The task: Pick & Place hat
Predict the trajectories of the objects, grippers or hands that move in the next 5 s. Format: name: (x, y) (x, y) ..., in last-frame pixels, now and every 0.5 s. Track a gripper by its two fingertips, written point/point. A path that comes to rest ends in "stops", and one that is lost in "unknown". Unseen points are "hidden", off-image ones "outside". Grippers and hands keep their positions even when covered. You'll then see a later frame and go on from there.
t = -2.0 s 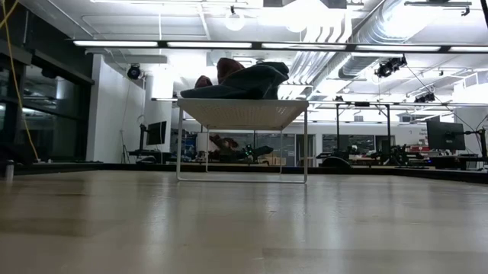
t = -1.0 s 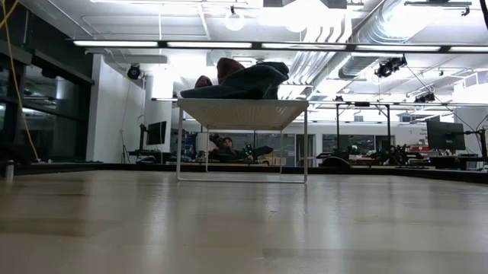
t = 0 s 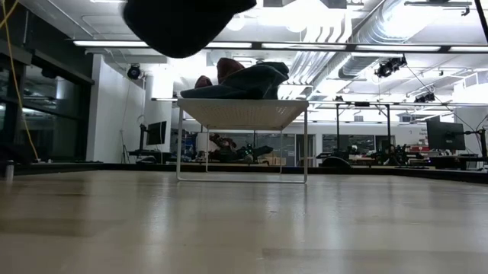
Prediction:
black baseball cap: (183, 17) (177, 14) (179, 12) (185, 11) (184, 16) (195, 25) (207, 34) (216, 41) (217, 36) (218, 31) (220, 35)
robot's left gripper: outside outside outside outside outside outside outside (227, 10)/(227, 10) (237, 11)/(237, 11) (229, 6)/(229, 6) outside
robot's right gripper: outside outside outside outside outside outside outside outside outside/(289, 2) (276, 0)/(288, 4) outside

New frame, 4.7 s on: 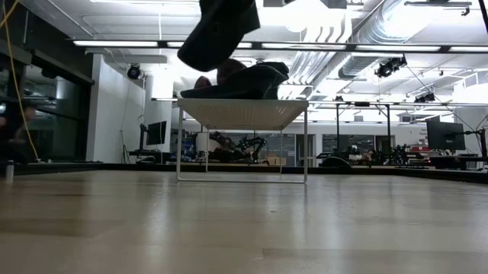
black baseball cap: (218, 29) (222, 39) (226, 48) (230, 54) (233, 58) (233, 58) (233, 57) (235, 56) stops
robot's left gripper: outside outside (240, 20)/(240, 20) (246, 36)/(246, 36) (248, 38)/(248, 38) (248, 38)/(248, 38) (250, 30)/(250, 30) (249, 15)/(249, 12) outside outside outside
robot's right gripper: outside/(287, 3) outside outside outside outside outside outside outside outside outside outside

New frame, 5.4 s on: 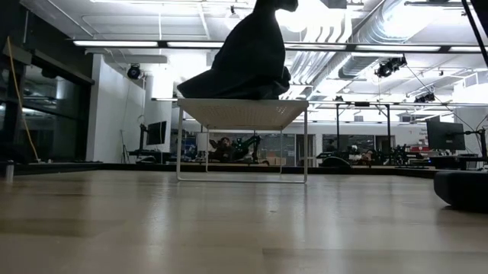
robot's left gripper: outside outside outside outside outside outside (177, 5)/(178, 2) (180, 7)/(182, 3) (175, 1)/outside (151, 16)/(153, 10) (149, 49)/(151, 41)
robot's right gripper: (254, 22)/(254, 22) (265, 38)/(265, 38) (272, 47)/(272, 47) (273, 31)/(273, 31) outside outside (255, 15)/(255, 15) (260, 39)/(260, 39) (257, 13)/(257, 13) (294, 10)/(294, 10) (306, 48)/(306, 48)

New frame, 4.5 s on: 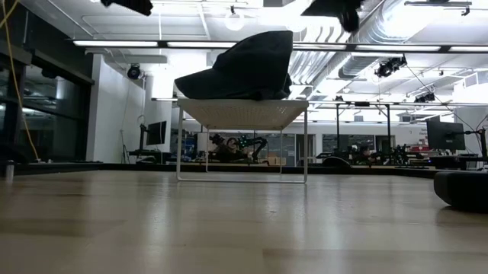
robot's left gripper: (151, 16)/(153, 10) (149, 49)/(151, 41) (134, 56)/(135, 47) (137, 62)/(137, 51) (141, 87)/(141, 75) (140, 91)/(142, 80) (140, 91)/(142, 81) (140, 91)/(142, 81) (140, 92)/(142, 82) (139, 93)/(142, 83) (139, 91)/(141, 87)
robot's right gripper: (294, 10)/(294, 10) (306, 48)/(306, 48) (319, 56)/(319, 56) (332, 63)/(332, 63) (334, 71)/(334, 71) (329, 77)/(329, 77) (322, 64)/(322, 64) (338, 53)/(338, 53) (359, 62)/(359, 62) (361, 79)/(361, 79) (363, 92)/(363, 92)

